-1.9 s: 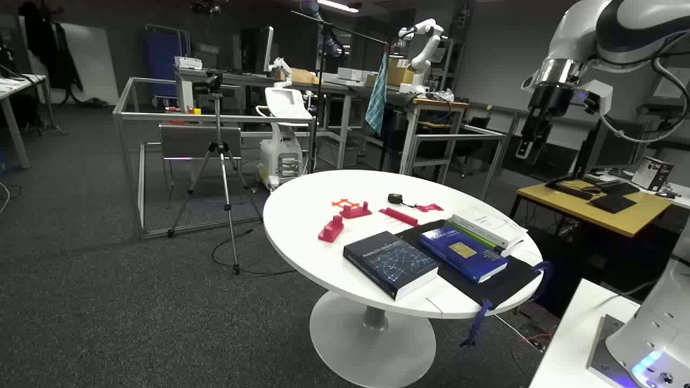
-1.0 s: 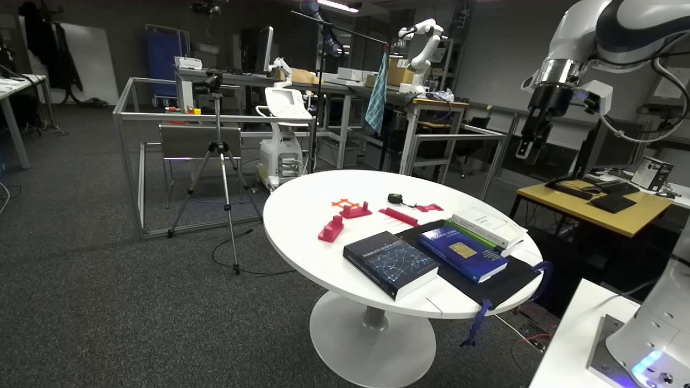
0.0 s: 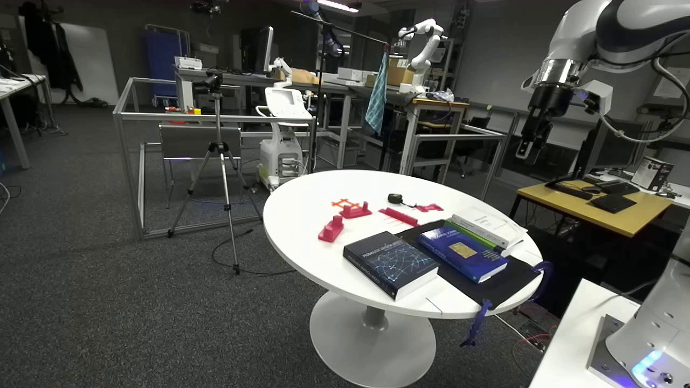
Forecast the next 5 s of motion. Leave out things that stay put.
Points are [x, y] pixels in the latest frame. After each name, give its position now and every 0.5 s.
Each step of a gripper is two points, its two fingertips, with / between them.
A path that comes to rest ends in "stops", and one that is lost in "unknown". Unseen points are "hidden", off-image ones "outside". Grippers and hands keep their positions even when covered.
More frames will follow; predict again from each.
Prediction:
gripper: [527, 163]/[519, 158] [527, 163]/[519, 158] [527, 163]/[519, 158] [527, 163]/[519, 158] [527, 164]/[519, 159] [510, 175]/[499, 169] [495, 188]/[479, 183] [510, 187]/[492, 183] [510, 187]/[492, 183] [521, 202]/[505, 207] [531, 209]/[516, 217]

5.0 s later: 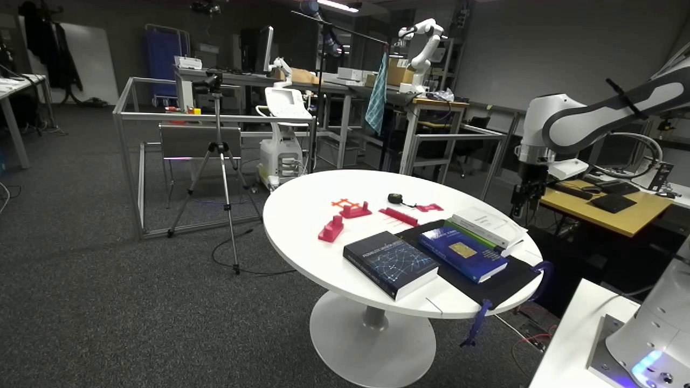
gripper: [531, 209]/[516, 217] [532, 220]/[518, 227] [528, 246]/[515, 256] [512, 257]/[500, 267] [512, 259]/[500, 269] [509, 266]/[497, 276] [505, 269]/[493, 279] [502, 271]/[489, 280] [502, 271]/[489, 281] [498, 267]/[485, 276] [494, 265]/[482, 274]

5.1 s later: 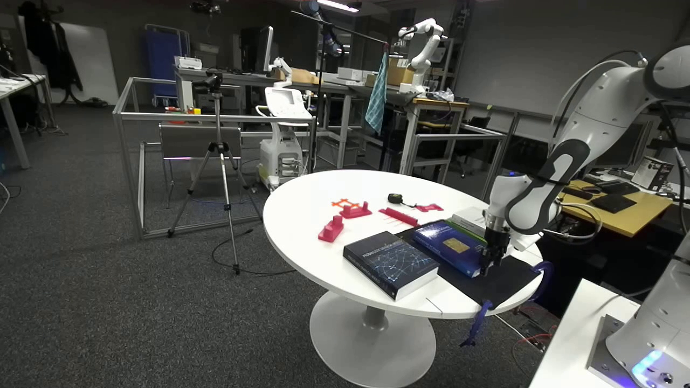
gripper: [494, 265]/[482, 274] [493, 255]/[481, 264] [496, 236]/[484, 244] [505, 220]/[492, 227] [525, 218]/[504, 221] [529, 216]/[504, 215] [530, 214]/[503, 212] [532, 208]/[504, 204] [533, 208]/[505, 204] [532, 208]/[505, 203] [536, 205]/[509, 199]

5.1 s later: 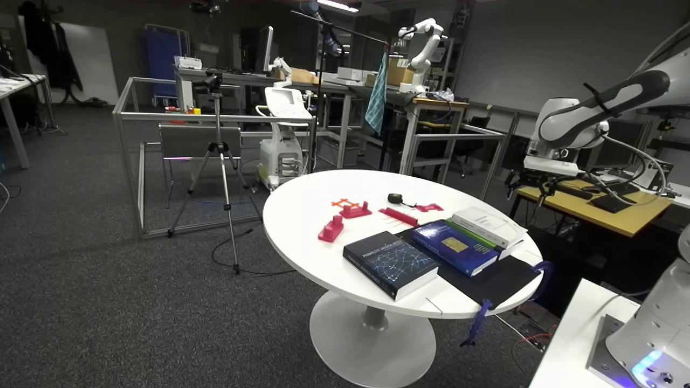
gripper: [536, 205]/[509, 200] [533, 206]/[507, 199] [526, 207]/[502, 199] [525, 209]/[502, 201] [516, 209]/[495, 198] [514, 211]/[496, 200] [517, 206]/[500, 196] [515, 220]/[498, 210] [512, 220]/[495, 211] stops

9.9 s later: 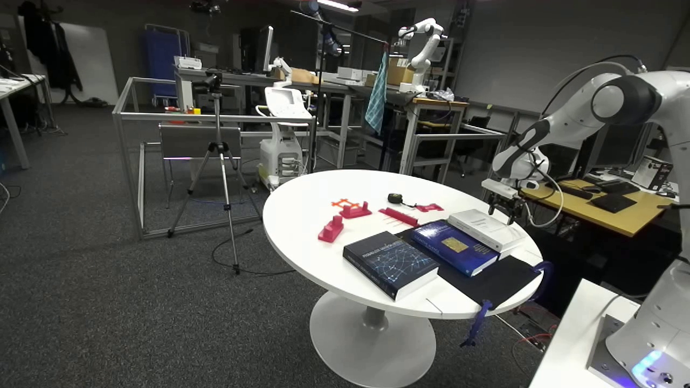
white book: [484, 231] [484, 231] [484, 231] [482, 232] [479, 233] [477, 233] [476, 236] [476, 240] [475, 241] [473, 243] [469, 245]
gripper: [508, 224]/[491, 215] [507, 228]/[490, 218] [506, 228]/[488, 219] [502, 229]/[484, 220] [497, 229]/[478, 221] [495, 230]/[475, 221] [496, 233]/[476, 225] [498, 237]/[477, 228] [499, 240]/[480, 230] stops

